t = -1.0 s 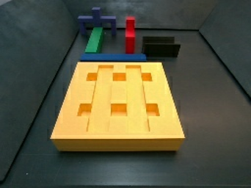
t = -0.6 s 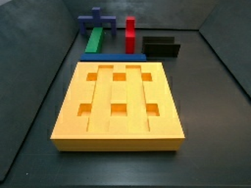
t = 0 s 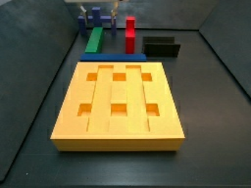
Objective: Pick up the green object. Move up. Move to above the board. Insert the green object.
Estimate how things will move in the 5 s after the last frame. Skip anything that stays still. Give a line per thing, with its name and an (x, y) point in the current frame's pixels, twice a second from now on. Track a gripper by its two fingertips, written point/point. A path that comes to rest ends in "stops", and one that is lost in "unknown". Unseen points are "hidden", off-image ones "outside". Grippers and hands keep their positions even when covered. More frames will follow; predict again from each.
green rectangular block: (95, 42) (95, 42) (95, 42) (95, 42) (95, 42) (93, 42) (92, 41) (91, 41) (90, 38) (89, 27) hidden
robot gripper: (87, 24)/(113, 24) (83, 35)/(108, 35) (82, 39)/(107, 39) (83, 41)/(106, 41) (83, 40)/(105, 40) (87, 40)/(100, 40) (87, 39)/(99, 39) (86, 38)/(98, 39) (84, 34)/(97, 35) (84, 19)/(97, 21) outside

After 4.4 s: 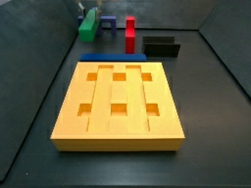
green rectangular block: (89, 27) hidden hidden hidden hidden (83, 4) (88, 28) (92, 65) (90, 82) (94, 93) (97, 96)
robot gripper: (84, 19)/(97, 21) outside outside outside outside outside outside (83, 48)/(109, 51) (82, 68)/(104, 69) (85, 80)/(107, 82) (89, 84)/(110, 85)

